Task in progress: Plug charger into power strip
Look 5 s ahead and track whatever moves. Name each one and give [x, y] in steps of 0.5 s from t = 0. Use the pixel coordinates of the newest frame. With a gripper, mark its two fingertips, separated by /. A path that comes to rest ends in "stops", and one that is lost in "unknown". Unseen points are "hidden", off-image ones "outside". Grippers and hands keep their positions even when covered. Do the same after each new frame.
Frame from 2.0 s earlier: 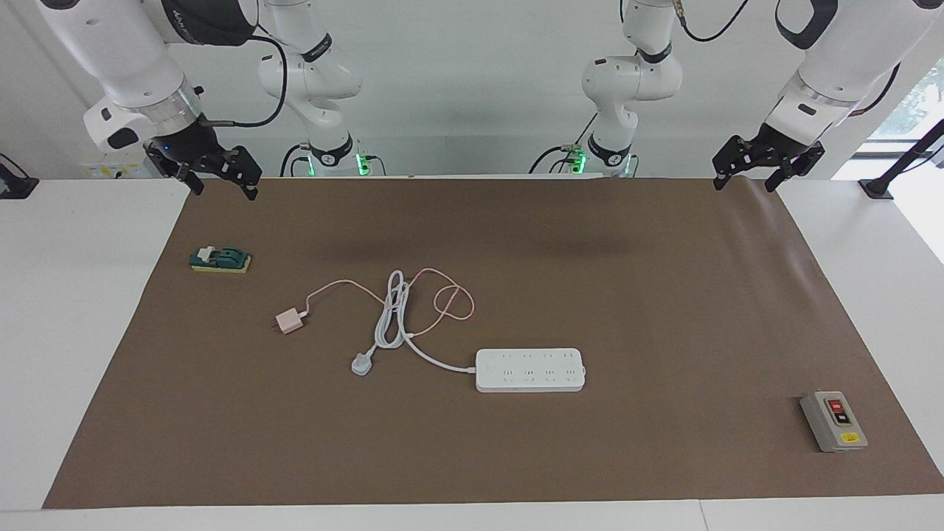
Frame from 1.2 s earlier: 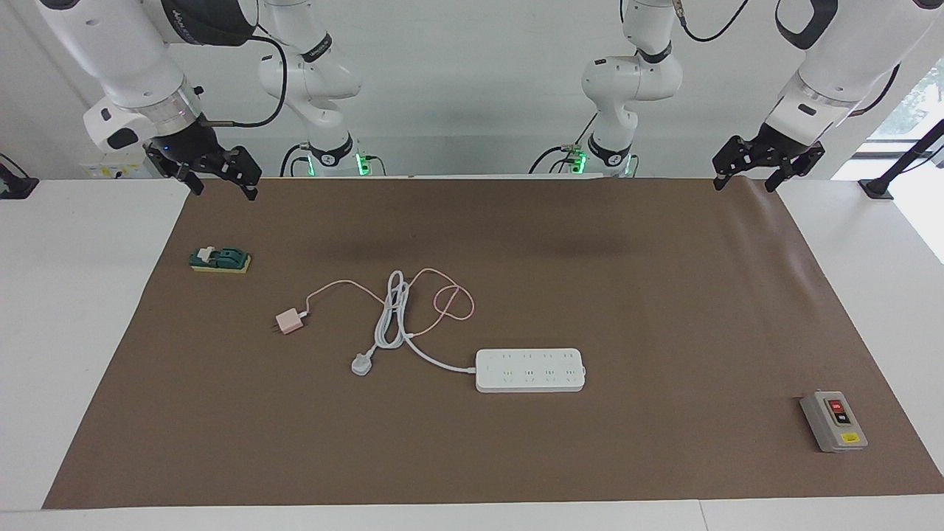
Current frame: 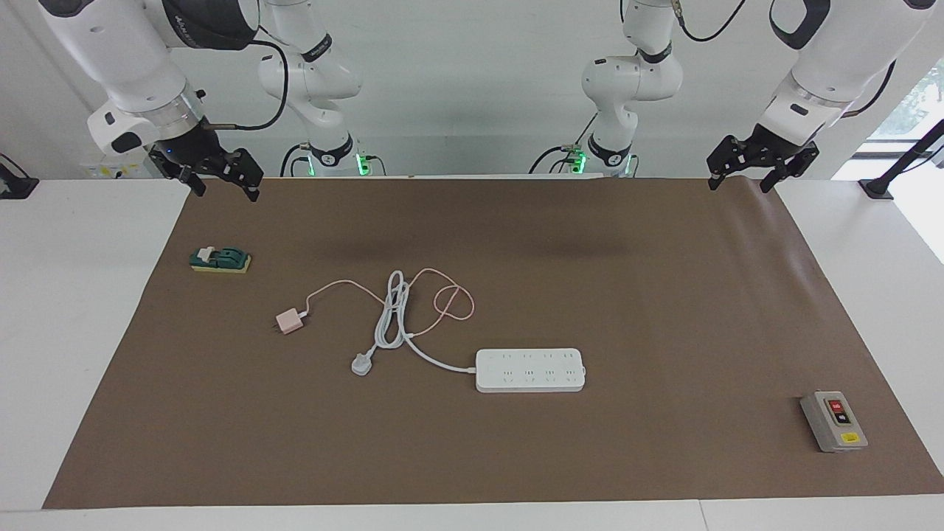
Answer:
robot's left gripper: [716, 185]/[763, 187] [706, 186]/[754, 189] [703, 196]/[751, 198] [709, 210]/[758, 212] [688, 214]/[732, 218] [620, 219]/[644, 231] [582, 226]/[590, 247] [556, 222]/[555, 248] [549, 234]/[546, 260] [545, 232]/[538, 258] [521, 231]/[512, 257]
robot's right gripper: [203, 191]/[253, 196] [206, 194]/[256, 199] [206, 196]/[254, 202] [204, 199]/[251, 208] [206, 199]/[253, 207] [205, 199]/[253, 207] [206, 199]/[253, 207] [204, 197]/[249, 207] [214, 212]/[236, 240] [240, 244]/[253, 276] [248, 282]/[254, 315]

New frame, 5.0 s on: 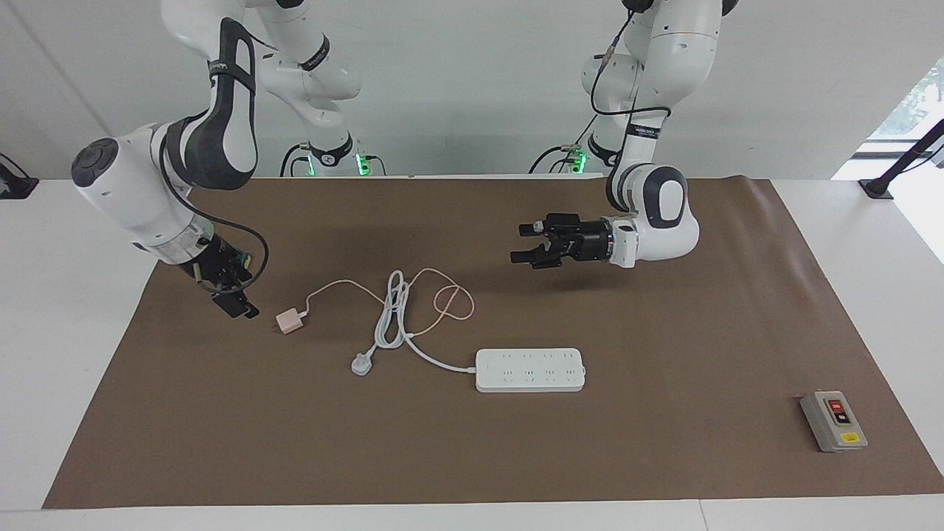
pink charger with cable: [289, 320] [289, 320] [289, 320] [289, 320] [289, 320] [289, 320] [289, 320] [289, 318] [292, 306] [327, 280] [388, 261]
robot's left gripper: [522, 232]/[513, 257] [517, 238]/[508, 263] [515, 245]/[507, 270] [514, 245]/[506, 270] [513, 245]/[505, 270] [510, 255]/[505, 279] [508, 255]/[505, 280] [507, 255]/[504, 280] [507, 255]/[503, 280] [507, 254]/[503, 280] [497, 250]/[493, 279]
robot's right gripper: [248, 281]/[254, 314] [273, 292]/[281, 325] [271, 299]/[281, 330] [276, 298]/[288, 327] [275, 309]/[286, 338] [276, 309]/[288, 338] [280, 310]/[290, 336] [285, 315]/[289, 331] [284, 303]/[288, 320] [324, 274]/[328, 293] [384, 256]/[387, 275]

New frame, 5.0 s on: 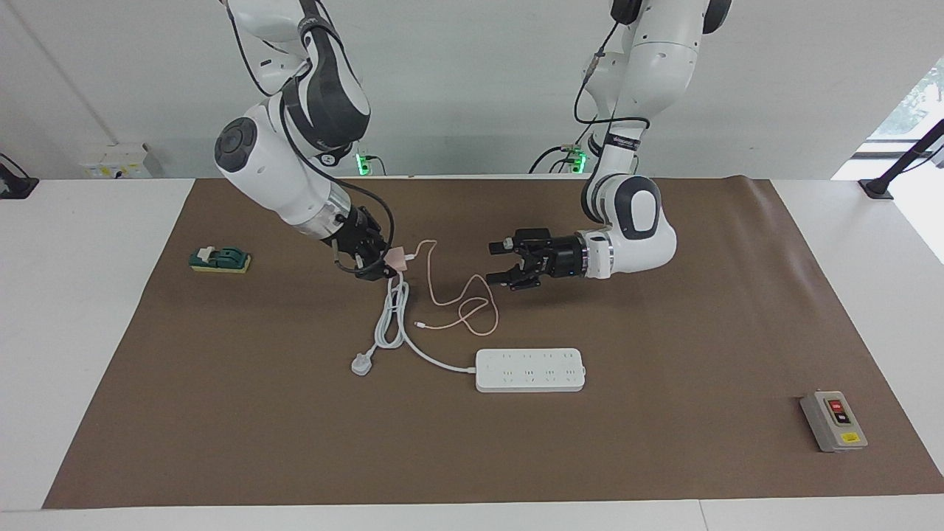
pink charger with cable: [394, 260] [423, 263] [457, 268] [466, 271] [469, 269] [469, 268] [469, 268] [469, 268] [470, 268] [475, 268] [508, 271]
robot's left gripper: [495, 251]/[491, 279] [478, 255]/[476, 284] [468, 256]/[468, 284] [465, 255]/[465, 283] [465, 256]/[465, 284] [467, 257]/[467, 285] [467, 258]/[468, 285] [461, 261]/[461, 278] [461, 264]/[461, 274] [468, 267]/[468, 277] [498, 271]/[499, 280]
robot's right gripper: [388, 255]/[391, 274] [428, 259]/[429, 278] [453, 262]/[452, 281] [463, 265]/[463, 283] [461, 259]/[462, 278] [461, 259]/[461, 277] [460, 259]/[461, 277] [460, 259]/[461, 278] [461, 258]/[462, 277] [455, 243]/[456, 278] [404, 234]/[408, 272]

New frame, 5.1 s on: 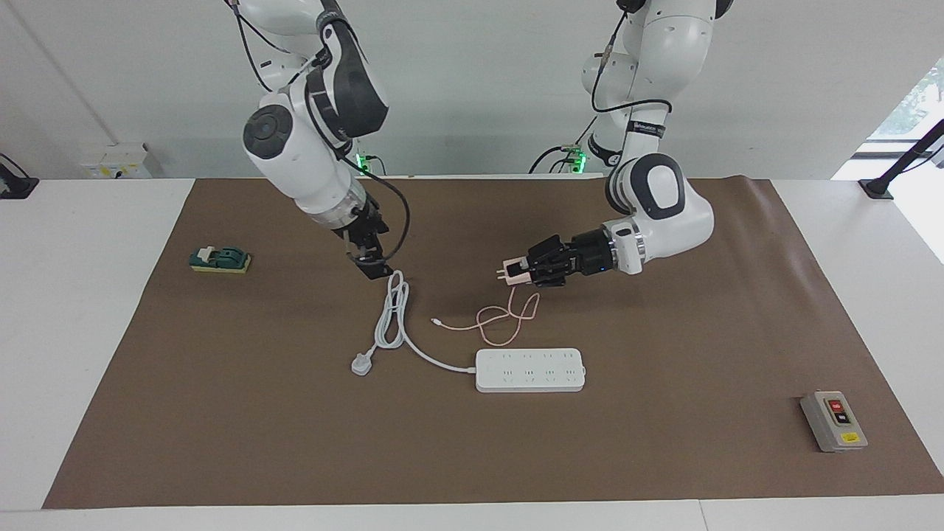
pink charger with cable: [516, 271] [610, 259] [661, 257] [686, 263] [693, 264] [689, 268] [670, 278] [632, 304] [609, 327] [591, 343] [581, 341]
robot's left gripper: [513, 273]/[515, 281] [603, 264]/[612, 267] [652, 260]/[665, 261] [676, 268]/[688, 267] [685, 268]/[697, 265] [698, 282]/[705, 273] [675, 288]/[676, 276] [639, 314]/[639, 301] [617, 340]/[616, 326] [598, 356]/[596, 342] [589, 353]/[586, 339]
robot's right gripper: [383, 233]/[387, 272] [267, 198]/[280, 232] [204, 173]/[239, 195] [185, 171]/[234, 174] [181, 175]/[232, 176] [175, 179]/[229, 173] [187, 188]/[240, 177] [199, 211]/[249, 197] stops

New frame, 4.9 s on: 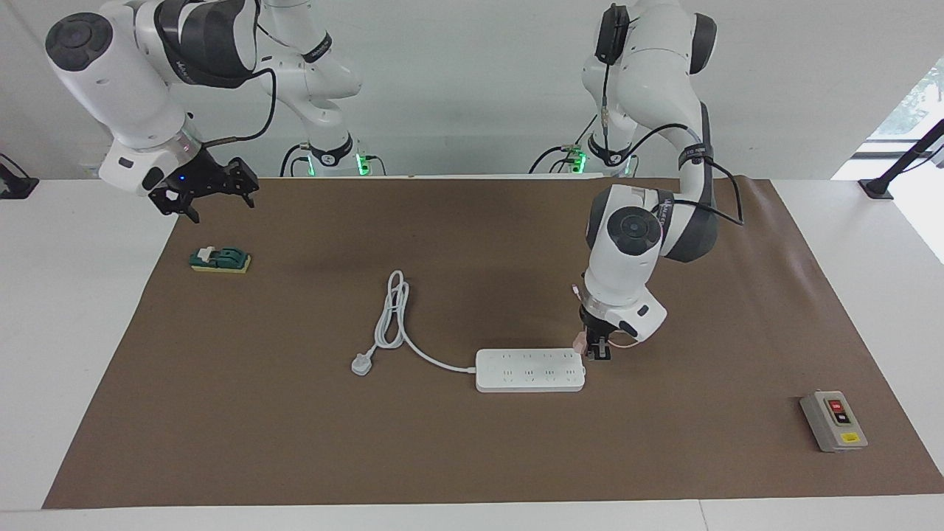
robot's left gripper: [591, 354]/[589, 340] [588, 352]/[586, 339] [583, 352]/[581, 338] [577, 355]/[574, 342] [575, 357]/[573, 343] [576, 358]/[574, 344] [575, 360]/[573, 347] [573, 361]/[571, 348] [574, 362]/[572, 347] [628, 355]/[615, 315] [698, 315]/[692, 276]

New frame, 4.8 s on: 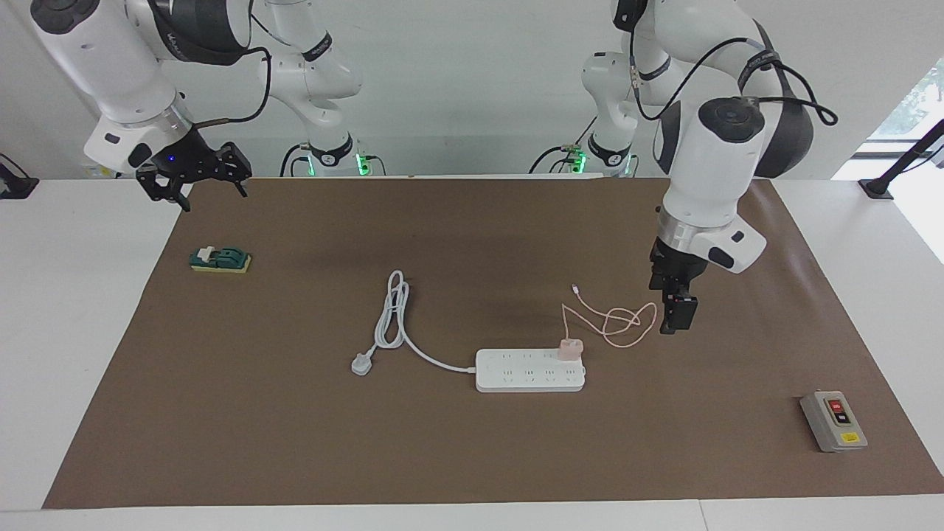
robot's left gripper: [668, 329]/[656, 289] [744, 276]/[752, 242] [761, 198]/[800, 182] [739, 181]/[782, 170] [733, 183]/[778, 176] [723, 194]/[768, 188] [715, 191]/[760, 186] [705, 191]/[751, 186] [701, 190]/[746, 186] stops

